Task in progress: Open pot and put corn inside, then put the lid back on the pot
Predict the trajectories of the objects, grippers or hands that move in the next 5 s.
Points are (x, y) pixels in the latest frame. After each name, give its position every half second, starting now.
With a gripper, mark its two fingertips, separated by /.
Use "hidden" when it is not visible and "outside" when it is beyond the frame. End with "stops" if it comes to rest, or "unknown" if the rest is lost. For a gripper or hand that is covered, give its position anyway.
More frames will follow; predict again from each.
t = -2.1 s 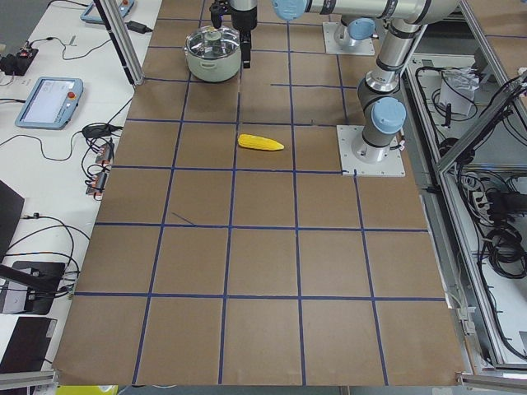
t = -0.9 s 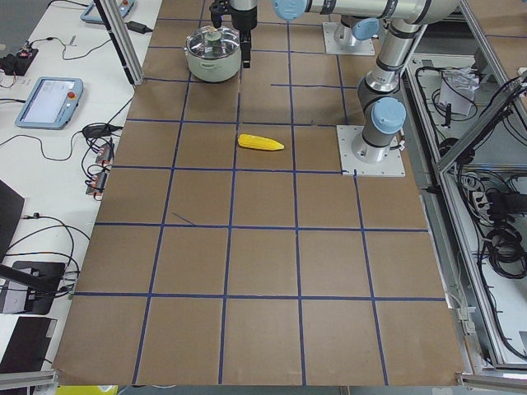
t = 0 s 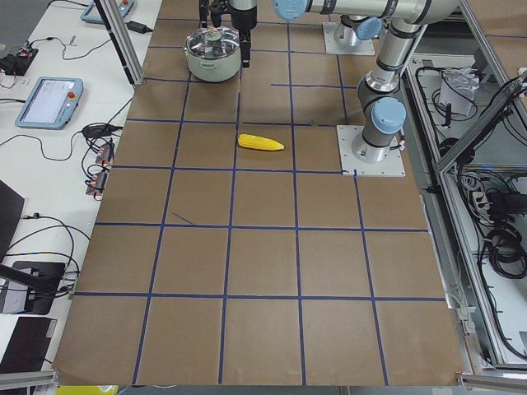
glass pot lid: (212, 41) (212, 41) (212, 41) (212, 41) (212, 41) (210, 35) (205, 22) (200, 9) hidden hidden hidden
robot's left gripper: (246, 68)/(245, 51) (246, 68)/(245, 51) (246, 68)/(245, 51) (246, 68)/(245, 51) (246, 68)/(245, 51) (246, 68)/(245, 51) (246, 68)/(245, 51) (249, 72)/(249, 55) (249, 114)/(252, 96) (255, 142)/(258, 125) (255, 151)/(257, 136)
robot's right gripper: (205, 28)/(206, 17) (207, 35)/(208, 23) (211, 39)/(212, 27) (212, 39)/(213, 29) (213, 40)/(214, 30) (216, 41)/(216, 33) (213, 37)/(213, 30) (205, 12)/(206, 5) outside outside outside

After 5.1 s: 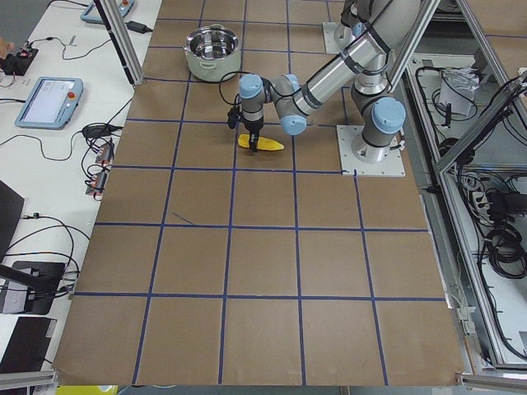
yellow corn cob: (260, 143) (248, 123) (235, 103) (221, 74) (208, 43) (210, 42) (211, 44) (212, 50) stops
robot's left gripper: (255, 152)/(257, 137) (251, 145)/(252, 138) (232, 116)/(233, 111) (213, 74)/(214, 70) (203, 49)/(204, 45) (206, 49)/(207, 45) (205, 52)/(207, 42) (201, 52)/(204, 39) (203, 62)/(206, 48) (219, 74)/(220, 58) (240, 67)/(240, 51)
robot's right gripper: outside outside outside outside outside outside outside outside outside (228, 9)/(229, 2) (220, 24)/(221, 18)

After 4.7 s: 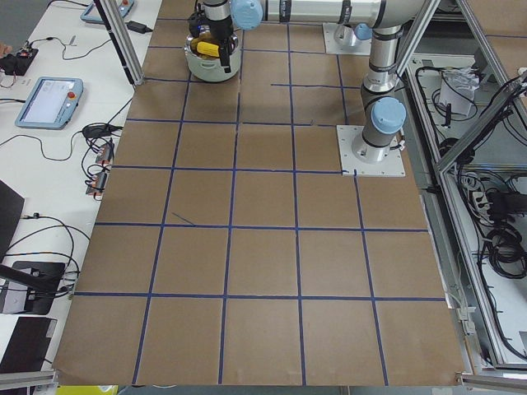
robot's left gripper: (229, 73)/(229, 56) (244, 66)/(244, 49) (251, 69)/(252, 53) (248, 67)/(250, 50) stops
robot's right gripper: (225, 14)/(225, 8) (218, 29)/(219, 23) (214, 37)/(215, 30) (213, 39)/(214, 33) (214, 40)/(215, 34) (214, 40)/(215, 34) (215, 40)/(215, 32) (211, 33)/(211, 21) outside outside outside

